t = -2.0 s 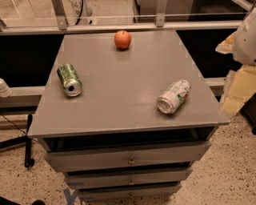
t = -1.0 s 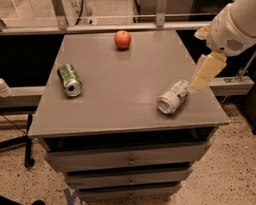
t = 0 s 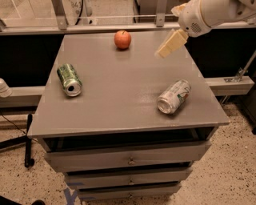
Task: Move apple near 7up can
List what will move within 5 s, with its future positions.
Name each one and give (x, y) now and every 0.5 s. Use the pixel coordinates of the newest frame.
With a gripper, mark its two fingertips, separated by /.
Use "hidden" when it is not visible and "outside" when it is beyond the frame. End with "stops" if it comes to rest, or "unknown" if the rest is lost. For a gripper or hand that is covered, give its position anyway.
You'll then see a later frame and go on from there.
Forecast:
red apple: (122, 40) (122, 40) (122, 40) (122, 40) (122, 40) (125, 38) (126, 38) (133, 38) (146, 40) (168, 44) (180, 47)
robot gripper: (157, 56)/(172, 10) (141, 57)/(162, 20) (129, 52)/(148, 28) (120, 47)/(134, 32) (116, 45)/(128, 32) (118, 42)/(126, 34) (119, 42)/(124, 34) (127, 43)/(132, 34) (140, 46)/(146, 34) (162, 51)/(170, 38) (174, 54)/(183, 39)

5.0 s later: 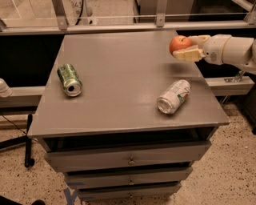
red apple: (180, 47) (180, 48) (187, 45) (206, 34) (212, 44) (212, 59) (207, 72) (202, 75) (200, 76) stops
robot gripper: (174, 54)/(183, 39) (174, 56)/(182, 40) (183, 53)/(189, 36) (201, 43)/(209, 24) (209, 53)/(215, 34) (211, 67)/(214, 50) (208, 79)/(208, 62) (203, 83)/(203, 66) (202, 84)/(203, 67) stops

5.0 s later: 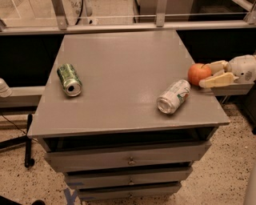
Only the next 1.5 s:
robot gripper: (200, 84)/(202, 66) (202, 89)/(201, 65) (209, 93)/(201, 63) (225, 79)/(223, 42)

